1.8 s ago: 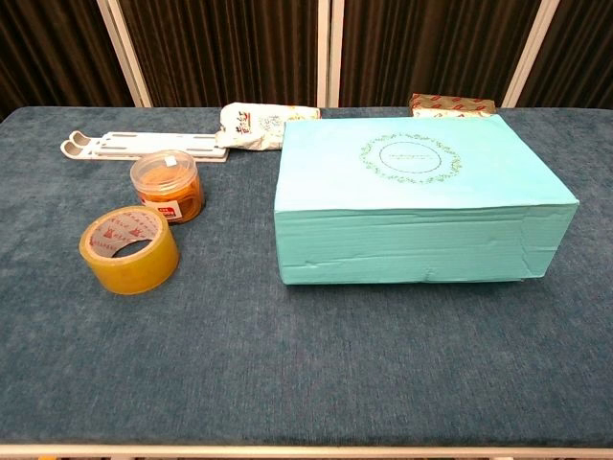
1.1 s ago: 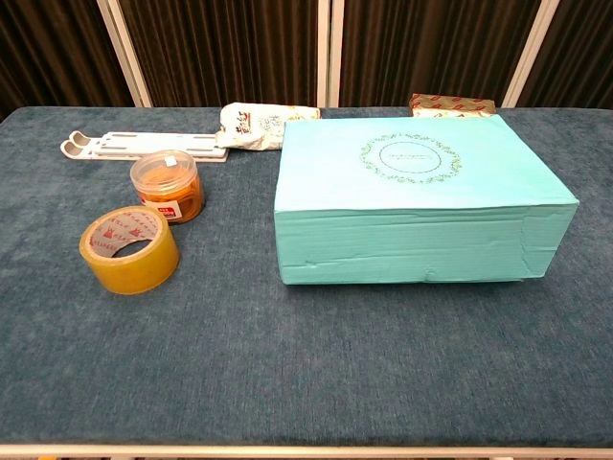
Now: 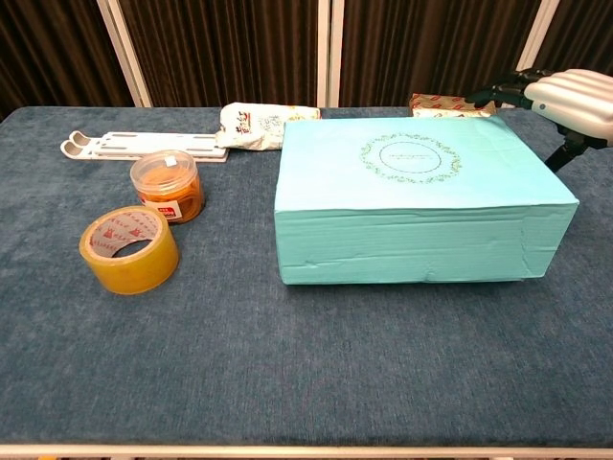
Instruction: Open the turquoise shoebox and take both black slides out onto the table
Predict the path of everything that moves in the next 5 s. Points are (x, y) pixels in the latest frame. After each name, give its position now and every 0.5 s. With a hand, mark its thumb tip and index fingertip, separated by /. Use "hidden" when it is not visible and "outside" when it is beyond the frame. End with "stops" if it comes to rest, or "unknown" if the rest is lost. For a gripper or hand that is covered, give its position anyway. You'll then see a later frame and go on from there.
turquoise shoebox: (418, 199) (405, 199) (411, 183) (414, 143) (409, 134) (406, 133) (403, 132) (396, 134) (393, 149) (392, 161) (392, 161)
black slide sandal: hidden hidden hidden (397, 161) (397, 162) (394, 162) (391, 160) (388, 160) stops
five-fingered robot hand: (544, 171)/(466, 100) (544, 159)/(465, 115) (557, 145)/(480, 106) (527, 107)/(495, 101) (510, 93)/(494, 106) (486, 72)/(492, 112) (461, 45)/(495, 104) (459, 34)/(499, 61) (503, 75)/(513, 48) (526, 109)/(510, 43) (446, 134)/(420, 75)

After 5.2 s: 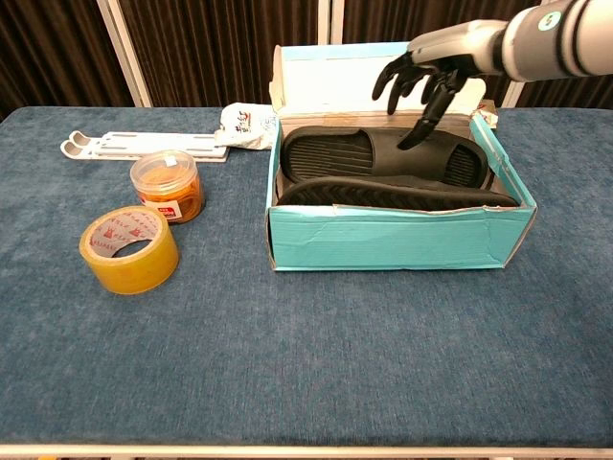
turquoise shoebox: (392, 161) (385, 162) (383, 169) (386, 172) (386, 172) (385, 175) (382, 178) (374, 182) (365, 187) stops
black slide sandal: (384, 160) (374, 161) (374, 166) (376, 169) (375, 171) (376, 172) (373, 178) (372, 184) (370, 179) (373, 133) (439, 66)
black slide sandal: (397, 206) (392, 205) (392, 218) (395, 220) (395, 219) (396, 222) (396, 226) (406, 232) (420, 240) (414, 239) (411, 238)
five-fingered robot hand: (400, 147)/(374, 97) (350, 164)/(332, 119) (355, 168)/(331, 120) (363, 169)/(328, 108) (366, 178)/(329, 120) (372, 180)/(330, 118) (369, 194)/(325, 140) (360, 192)/(325, 158) (349, 170)/(329, 146) (358, 108)/(347, 83) (377, 42)/(369, 14)

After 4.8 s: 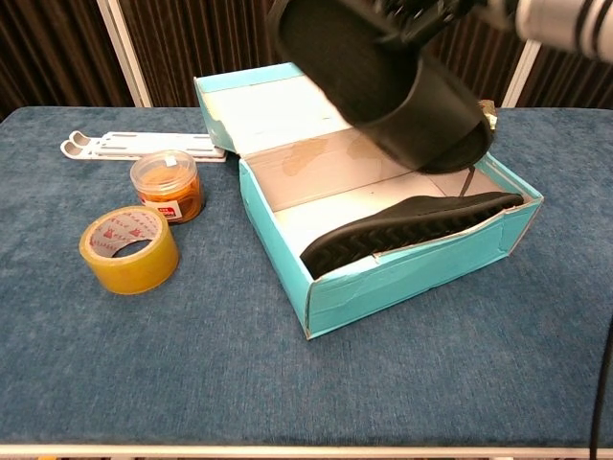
turquoise shoebox: (362, 187) (362, 187) (362, 187) (349, 189) (349, 189) (349, 189) (349, 189) (339, 185) (321, 177) (319, 170) (320, 158)
black slide sandal: (381, 79) (525, 46) (541, 122) (492, 151) (488, 174) stops
black slide sandal: (411, 238) (411, 238) (411, 238) (395, 240) (395, 240) (395, 240) (395, 240) (372, 231) (335, 214) (327, 200) (323, 176)
five-fingered robot hand: (377, 42)/(369, 14) outside (538, 80)/(565, 67) (481, 117)/(500, 108) (488, 114)/(490, 43) (440, 172)/(380, 103) (426, 215)/(360, 162) (395, 233)/(334, 194) (356, 218)/(309, 186) (348, 201)/(304, 172) (345, 172)/(303, 146)

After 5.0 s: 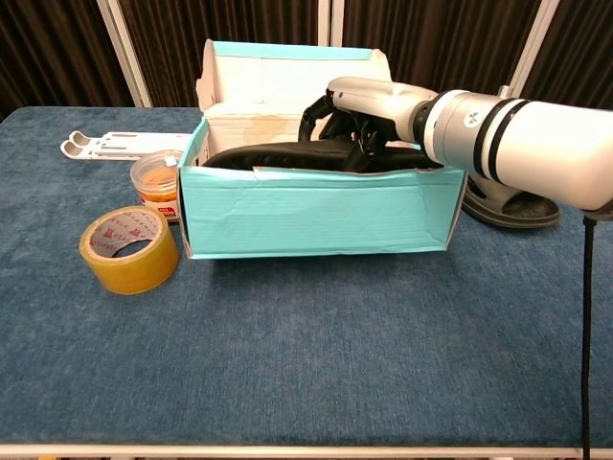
turquoise shoebox: (320, 156) (323, 159) (339, 157) (342, 145) (358, 137) (375, 141) (369, 150) (366, 155) stops
black slide sandal: (488, 176) (488, 176) (488, 176) (488, 176) (493, 177) (510, 177) stops
black slide sandal: (323, 173) (326, 175) (342, 175) (350, 159) (375, 141) (400, 140) (394, 78) (454, 43) (520, 75) (509, 156) (458, 212)
five-fingered robot hand: (344, 170)/(303, 144) (342, 175)/(315, 144) (346, 178)/(333, 144) (361, 153)/(333, 128) (381, 129)/(351, 112) (397, 128)/(373, 110) (378, 74)/(373, 38) (439, 46)/(452, 0) (521, 85)/(524, 29) (544, 176)/(504, 113) (480, 234)/(443, 184)

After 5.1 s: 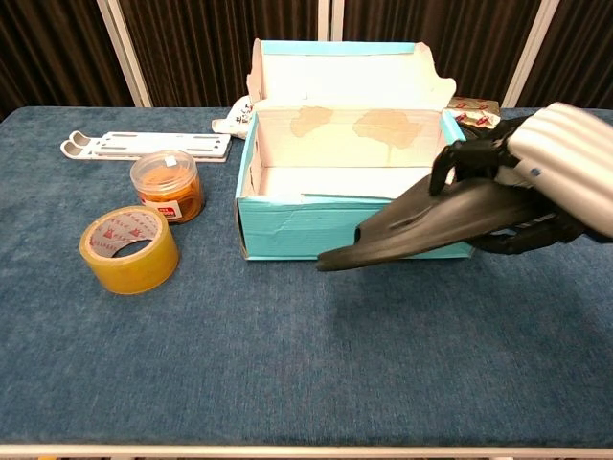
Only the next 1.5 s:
turquoise shoebox: (363, 156) (349, 150) stops
black slide sandal: (450, 218) (421, 261) (435, 289) (443, 306)
five-fingered robot hand: (469, 241)/(434, 193) (450, 283)/(381, 184) (535, 171)/(492, 116) (586, 103)/(558, 75)

